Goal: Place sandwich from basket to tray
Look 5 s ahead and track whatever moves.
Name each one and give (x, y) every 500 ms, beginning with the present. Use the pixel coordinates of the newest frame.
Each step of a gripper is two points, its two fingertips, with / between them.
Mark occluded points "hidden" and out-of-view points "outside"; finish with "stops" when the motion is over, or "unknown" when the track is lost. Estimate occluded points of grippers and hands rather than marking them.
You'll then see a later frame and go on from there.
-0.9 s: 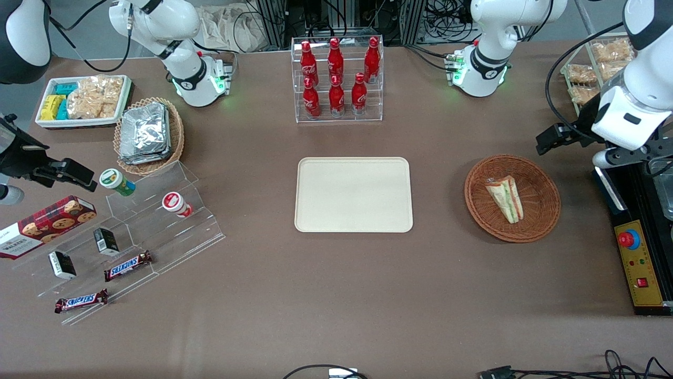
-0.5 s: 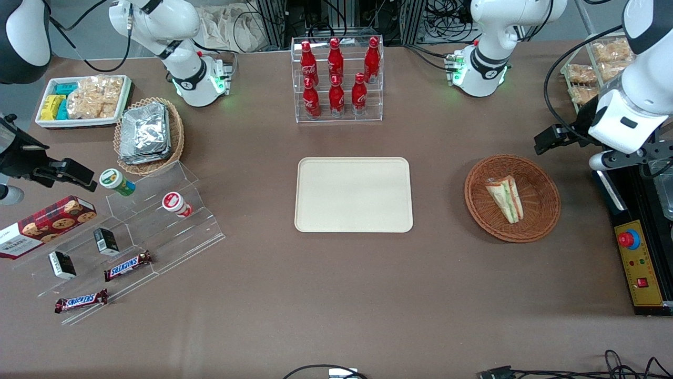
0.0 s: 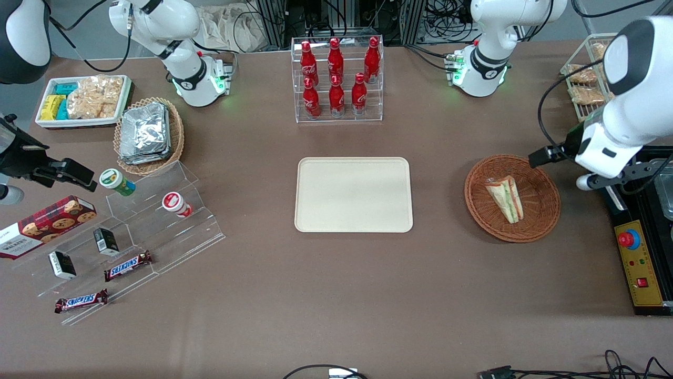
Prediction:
wrapped triangular sandwich: (507, 199) (507, 199) (507, 199) (507, 199) (510, 195) (526, 175) (544, 146) (482, 150) (434, 156) (413, 168) (399, 188)
gripper: (533, 164)/(568, 155) (515, 185)/(542, 173) (500, 197)/(524, 185) (499, 198)/(522, 187) (503, 194)/(511, 190) (527, 168)/(532, 166) (556, 134)/(563, 132) (494, 134)/(501, 133) (424, 137)/(431, 137) (406, 154)/(412, 154) (393, 182)/(398, 182)

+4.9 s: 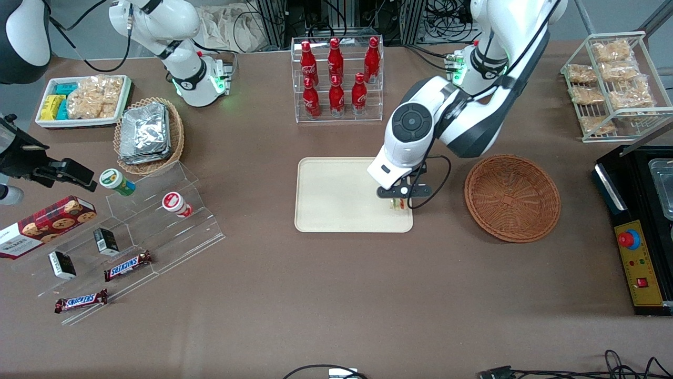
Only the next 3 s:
gripper: (395, 177)/(401, 177) (393, 186)/(397, 186) (393, 188)/(397, 188) (386, 189)/(408, 189) (383, 188)/(411, 188) (389, 191)/(419, 189) (437, 180)/(474, 172)

